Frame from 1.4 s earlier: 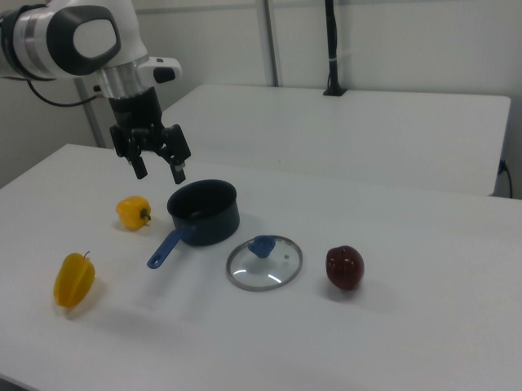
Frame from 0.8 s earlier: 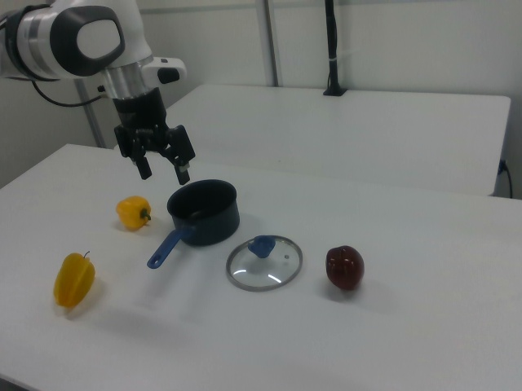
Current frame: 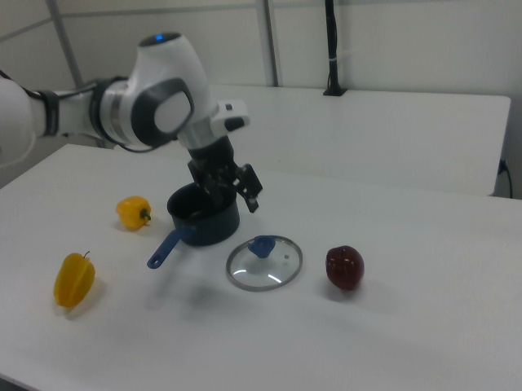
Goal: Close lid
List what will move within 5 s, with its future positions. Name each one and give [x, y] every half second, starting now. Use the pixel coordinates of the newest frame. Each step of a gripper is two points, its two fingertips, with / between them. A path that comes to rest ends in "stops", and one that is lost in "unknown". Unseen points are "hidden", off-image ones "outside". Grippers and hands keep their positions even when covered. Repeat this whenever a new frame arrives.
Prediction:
glass lid with blue knob: [264, 262] [264, 262] [264, 262] [265, 262] [266, 259] [268, 257] [260, 219] [244, 199] [223, 197] [203, 196] [201, 196]
black robot gripper: [219, 204]/[254, 210] [230, 219]/[261, 224] [242, 233]/[267, 238] [251, 246]/[273, 249] [253, 244]/[274, 249] [254, 242]/[274, 248] [245, 204]/[265, 209] [229, 185]/[250, 188] [208, 184]/[229, 185] [188, 183]/[209, 182] [186, 185]/[207, 183]

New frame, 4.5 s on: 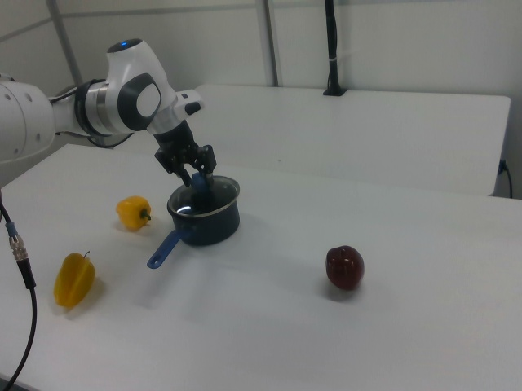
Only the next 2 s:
black robot gripper: [188, 183]/[210, 182] [186, 185]/[207, 183] [184, 187]/[204, 184] [179, 185]/[205, 183] [174, 181]/[208, 181]

